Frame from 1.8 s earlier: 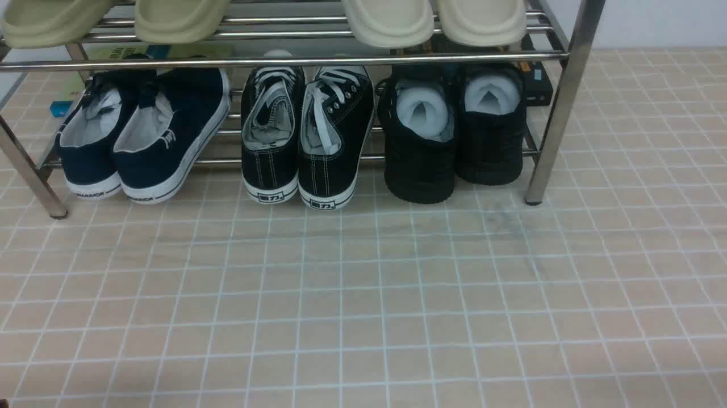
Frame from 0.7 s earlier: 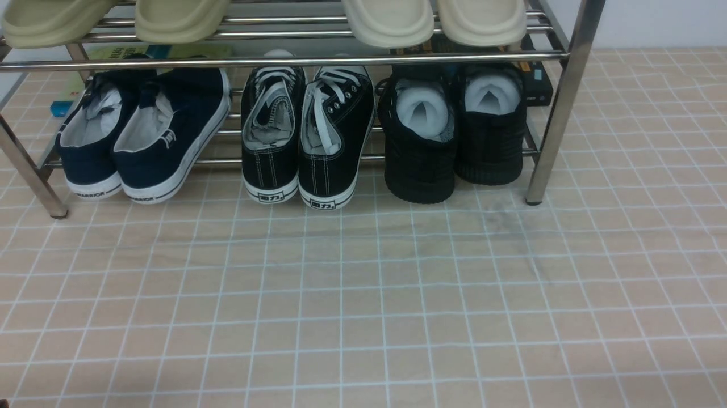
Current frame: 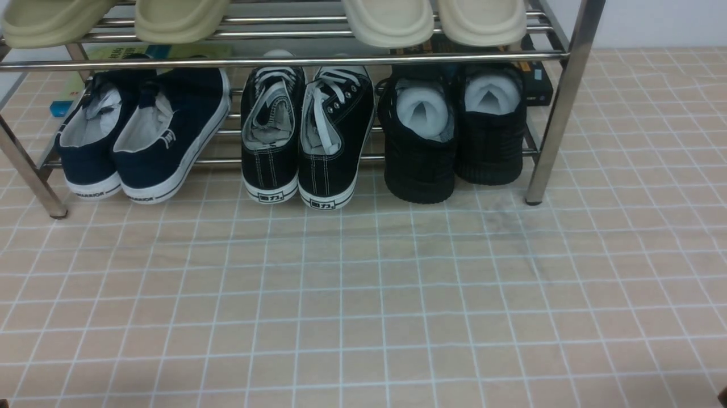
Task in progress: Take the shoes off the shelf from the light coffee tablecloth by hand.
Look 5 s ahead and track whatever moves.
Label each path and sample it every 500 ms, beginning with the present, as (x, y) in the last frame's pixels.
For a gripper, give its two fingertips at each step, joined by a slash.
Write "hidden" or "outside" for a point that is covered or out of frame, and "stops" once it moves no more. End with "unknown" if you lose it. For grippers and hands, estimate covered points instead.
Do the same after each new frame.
black sneaker: (419, 130) (419, 130) (419, 130) (419, 130) (419, 130) (419, 133) (420, 134) (432, 146) (462, 239) (465, 269) (445, 247)
robot's right gripper: outside outside (699, 322)/(700, 323) (501, 202)/(506, 202) (396, 125)/(427, 113) (386, 145)/(411, 134) (396, 128)/(397, 128) (402, 92)/(404, 91) (442, 159)/(444, 158) (454, 271)/(457, 270) (432, 242)/(434, 241)

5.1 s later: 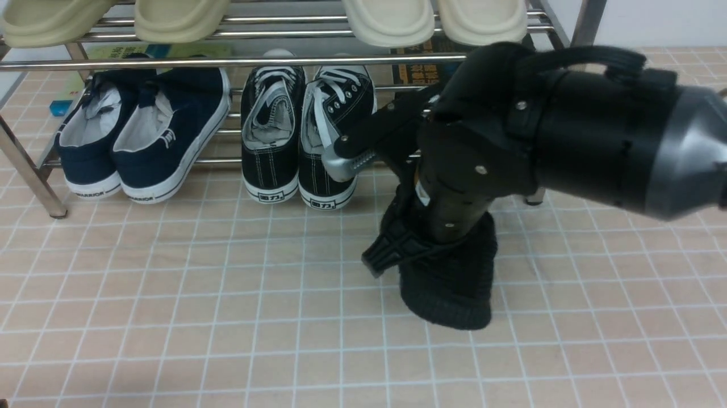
black sneaker: (441, 241) (410, 262) (406, 287) stops
black sneaker: (490, 120) (490, 120) (490, 120) (490, 120) (490, 120) (490, 120) (490, 120) (490, 121) (490, 124) (491, 136) (496, 188)
robot's right gripper: (423, 243)/(425, 241) (390, 263)/(397, 258) (392, 247)/(416, 236) (480, 148)/(481, 148) (454, 111)/(481, 106) (439, 121)/(472, 110) (435, 132)/(474, 118) (432, 117)/(480, 99) (442, 148)/(484, 125) (468, 155)/(472, 152) (466, 206)/(467, 205)

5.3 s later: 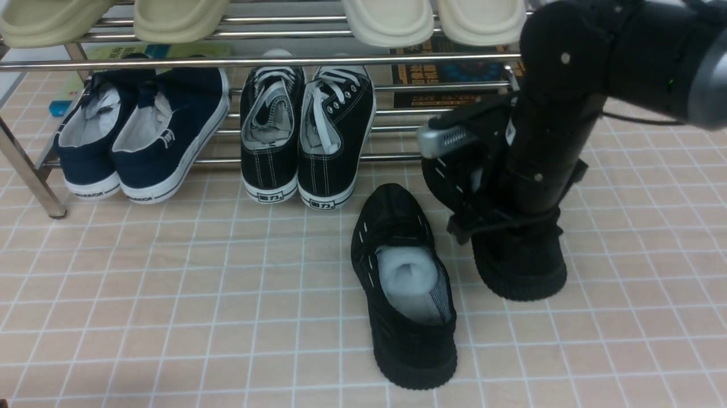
black sneaker: (499, 219) (494, 237) (494, 269) (494, 285) (493, 292) stops
robot's right gripper: (497, 254)/(498, 253) (486, 277)/(488, 276) (484, 304)/(486, 303) (463, 310)/(498, 294) (543, 189)/(544, 188) (680, 255)/(680, 255) (630, 303)/(631, 302) (629, 309)/(630, 308) outside outside outside

